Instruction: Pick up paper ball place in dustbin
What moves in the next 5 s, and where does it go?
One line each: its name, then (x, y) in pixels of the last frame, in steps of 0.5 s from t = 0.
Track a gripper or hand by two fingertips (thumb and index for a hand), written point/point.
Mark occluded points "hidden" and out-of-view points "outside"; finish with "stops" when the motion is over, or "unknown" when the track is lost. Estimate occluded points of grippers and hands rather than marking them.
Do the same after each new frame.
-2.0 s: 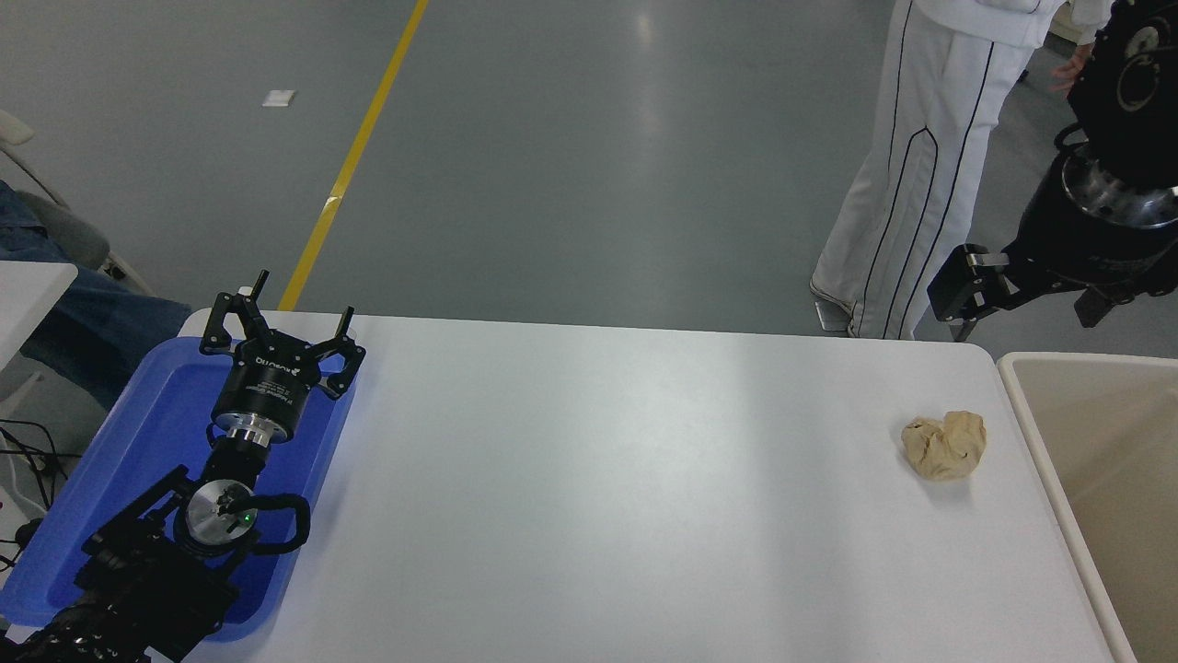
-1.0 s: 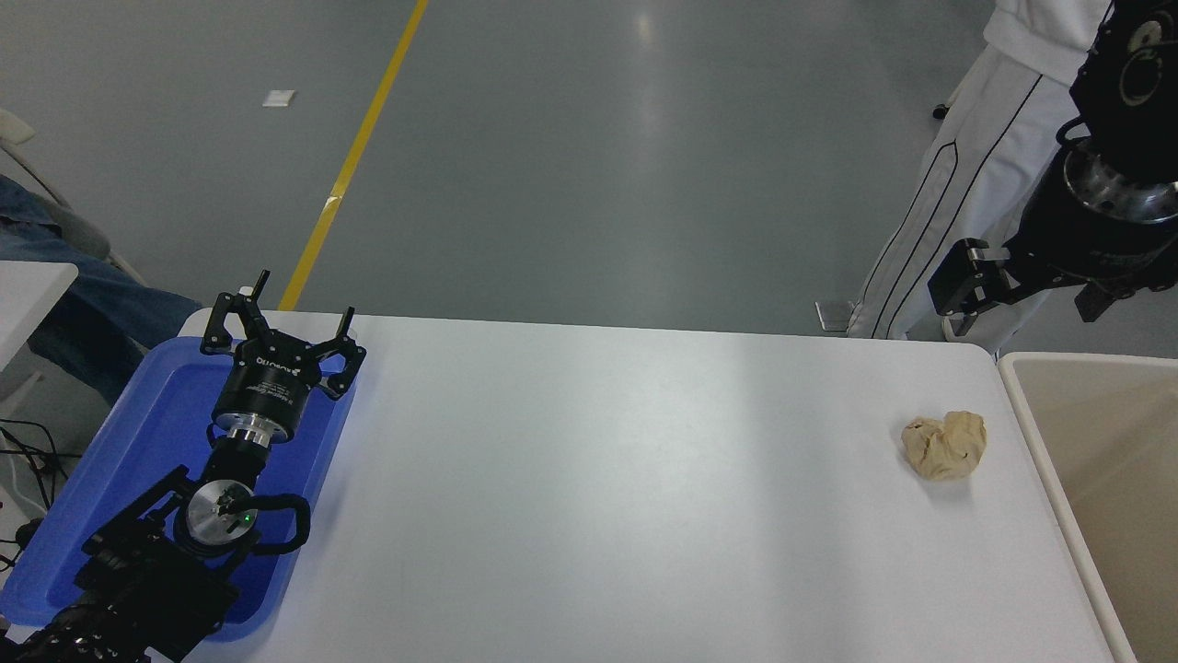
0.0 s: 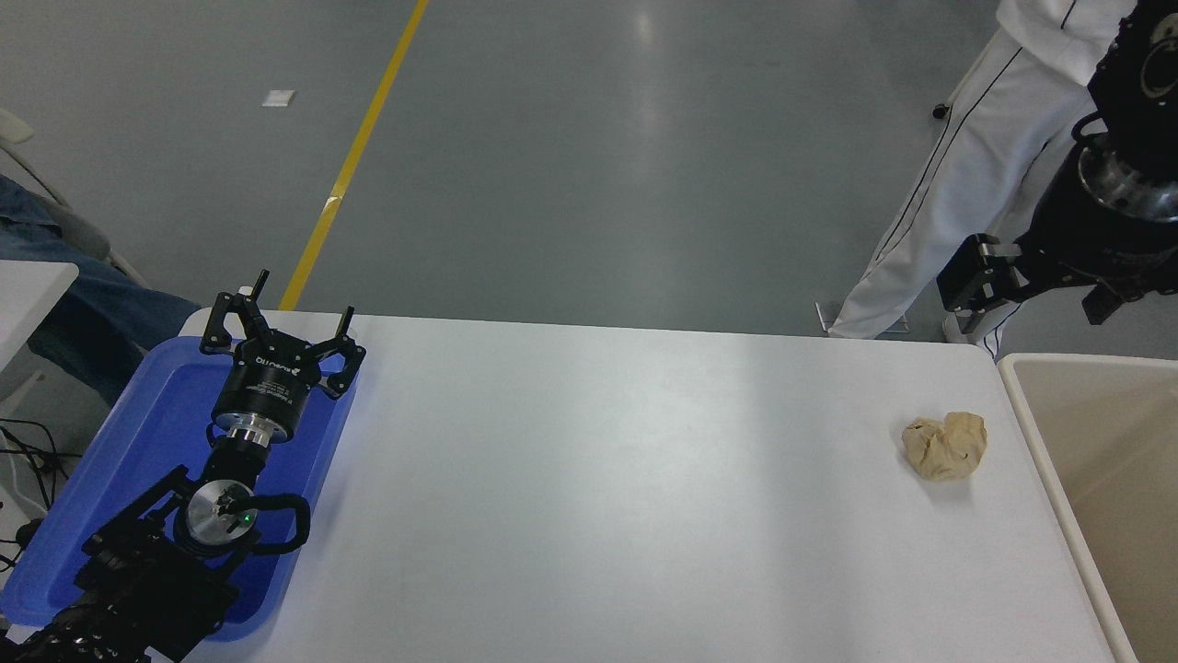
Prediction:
bystander's hand: outside outside (1020, 175)/(1022, 190) (1031, 177)/(1031, 193) (1062, 179)/(1058, 197) (1031, 115)/(1016, 148) outside outside outside outside outside
robot's right gripper: (971, 318)/(1092, 310) (970, 363)/(1085, 360) (960, 345)/(1063, 347) (969, 356)/(1063, 364) (955, 371)/(1041, 384) (954, 386)/(1034, 406) (944, 396)/(1019, 419) (932, 423)/(1006, 446) (919, 436)/(990, 459) (940, 458)/(940, 458) (944, 444)/(944, 444)

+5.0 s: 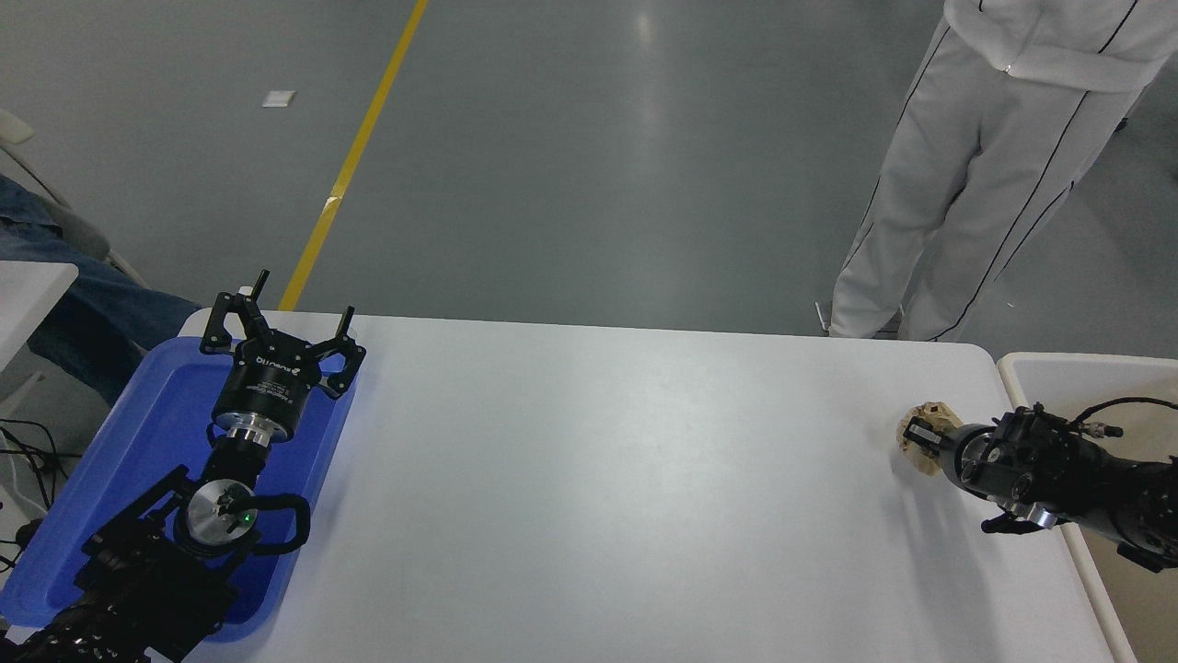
crumpled brown paper ball: (931, 438) (950, 433) (965, 422) (1007, 357) (1016, 296) (1078, 304) hidden hidden hidden hidden hidden
robot's right gripper: (944, 445)/(944, 445) (963, 438)/(963, 438) (974, 437)/(974, 437) (1019, 369)/(1019, 369) (1033, 304)/(1033, 304) (1080, 309)/(1080, 309) outside outside outside outside outside

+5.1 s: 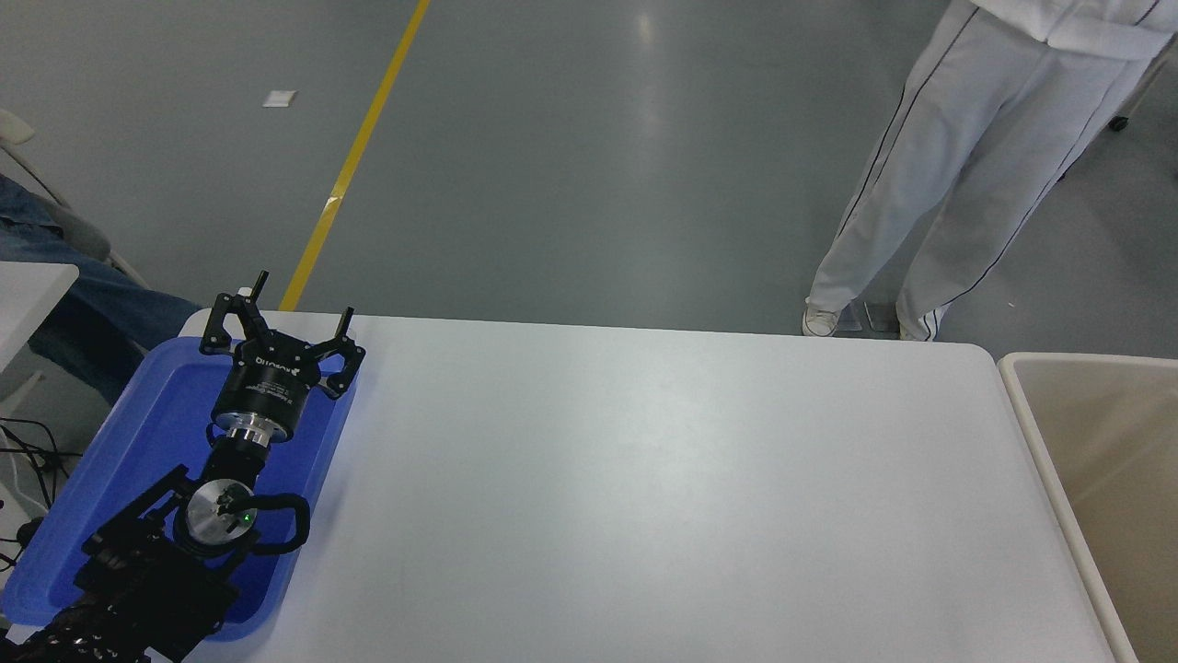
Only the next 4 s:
robot's right gripper: outside outside outside outside outside (1172, 407)/(1176, 481) (1094, 302)/(1045, 362) (1011, 290)/(950, 338) (986, 274)/(920, 318)

